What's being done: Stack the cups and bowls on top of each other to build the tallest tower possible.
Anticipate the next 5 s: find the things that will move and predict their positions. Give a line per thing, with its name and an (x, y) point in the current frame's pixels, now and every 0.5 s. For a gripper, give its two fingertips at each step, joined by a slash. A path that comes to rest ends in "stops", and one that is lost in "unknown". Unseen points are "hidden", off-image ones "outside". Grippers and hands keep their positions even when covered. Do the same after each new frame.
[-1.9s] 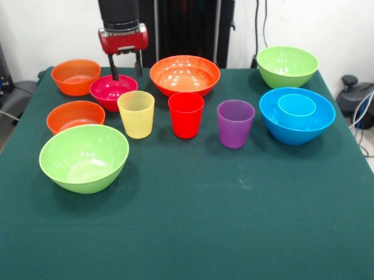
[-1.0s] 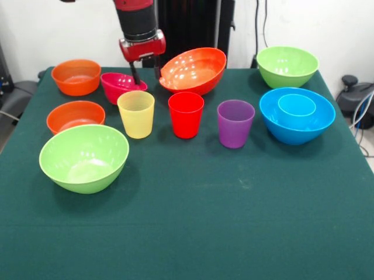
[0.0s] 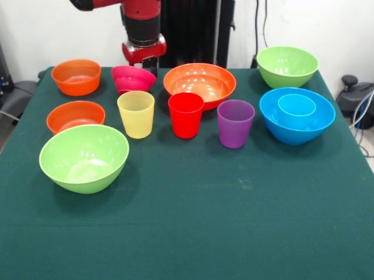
small pink bowl: (133, 81) (133, 81) (133, 81) (130, 82) (132, 90) stops
gripper: (154, 79)/(141, 83) (152, 79)/(138, 84) (146, 83)/(131, 86) (139, 86)/(129, 88) (136, 89)/(136, 89) (137, 90)/(137, 90) (133, 89)/(133, 89) (138, 86)/(121, 89) (139, 84)/(123, 87) stops

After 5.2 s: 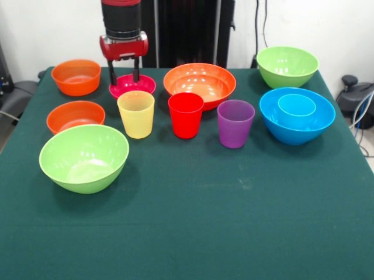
small pink bowl: (133, 92) (131, 91) (130, 90) (129, 90) (127, 90) stops
gripper: (136, 82)/(120, 85) (133, 82)/(117, 85) (134, 85)/(118, 88) (134, 87)/(118, 89) (131, 87)/(115, 89) (129, 84)/(112, 86) (128, 84)/(112, 86) (128, 84)/(111, 86) (126, 85)/(109, 87) (122, 83)/(104, 84) (119, 83)/(101, 84)

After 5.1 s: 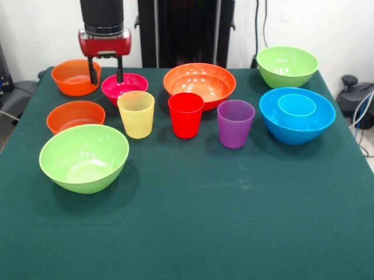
gripper: (119, 83)/(101, 84) (122, 85)/(104, 86) (134, 89)/(117, 91) (134, 89)/(117, 92) (119, 82)/(102, 84) (108, 73)/(89, 74) (117, 79)/(98, 80) (133, 84)/(116, 87) (138, 86)/(121, 90) (139, 82)/(122, 86) (151, 62)/(134, 65)

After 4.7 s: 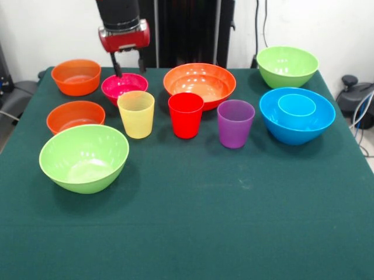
gripper: (141, 76)/(124, 79) (155, 60)/(138, 63) (167, 58)/(151, 61) (164, 58)/(150, 62) (158, 57)/(143, 60) (150, 58)/(135, 60) (147, 62)/(131, 63) (153, 69)/(137, 71) (163, 72)/(147, 75) (165, 74)/(149, 77) (158, 75)/(142, 77)

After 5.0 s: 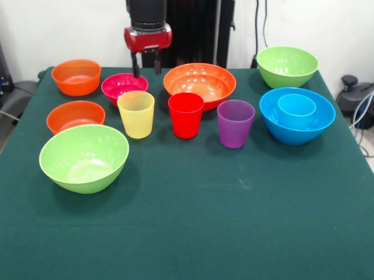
gripper: (158, 75)/(142, 77) (150, 76)/(135, 78) (141, 76)/(125, 78) (142, 78)/(126, 80) (147, 81)/(131, 83) (151, 79)/(135, 81) (156, 76)/(141, 78) (159, 75)/(143, 78) (160, 72)/(144, 75) (153, 70)/(138, 73) (150, 76)/(135, 78)

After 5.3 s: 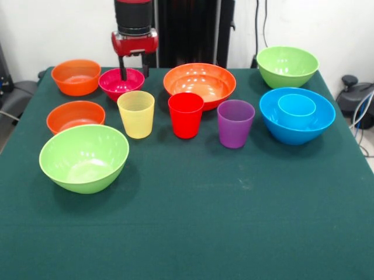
small pink bowl: (122, 85) (114, 87) (110, 87) (115, 80) (127, 60) (140, 34) (160, 1) (199, 3) (214, 17) (225, 20) (235, 19)
gripper: (146, 78)/(131, 80) (134, 81)/(134, 81) (135, 83)/(135, 83) (135, 74)/(135, 74) (153, 55)/(153, 55) (170, 27)/(170, 27) outside outside (241, 19)/(241, 19) (247, 19)/(247, 19) (261, 25)/(261, 25)

